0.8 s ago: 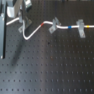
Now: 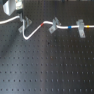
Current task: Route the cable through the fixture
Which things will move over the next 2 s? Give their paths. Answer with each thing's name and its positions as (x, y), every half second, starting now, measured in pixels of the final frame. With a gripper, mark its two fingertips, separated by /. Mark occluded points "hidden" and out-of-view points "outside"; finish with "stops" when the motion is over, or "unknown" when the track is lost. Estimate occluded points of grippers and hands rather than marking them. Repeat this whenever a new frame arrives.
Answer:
robot gripper: (21, 21)/(23, 20) (21, 19)/(23, 17) (21, 16)/(23, 15) (25, 14)/(27, 13) (28, 12)/(30, 11)

